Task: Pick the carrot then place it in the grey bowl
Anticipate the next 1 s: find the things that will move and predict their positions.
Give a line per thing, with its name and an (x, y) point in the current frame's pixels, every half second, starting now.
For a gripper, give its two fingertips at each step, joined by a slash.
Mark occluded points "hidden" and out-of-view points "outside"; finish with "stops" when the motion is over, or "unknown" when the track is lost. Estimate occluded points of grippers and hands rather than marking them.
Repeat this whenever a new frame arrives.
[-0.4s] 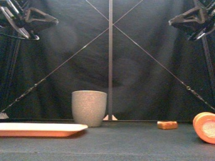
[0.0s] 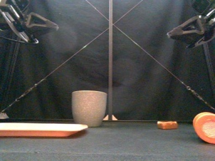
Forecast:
right gripper: (168, 35)/(169, 35) (192, 49)/(195, 50) (192, 82)/(195, 83)

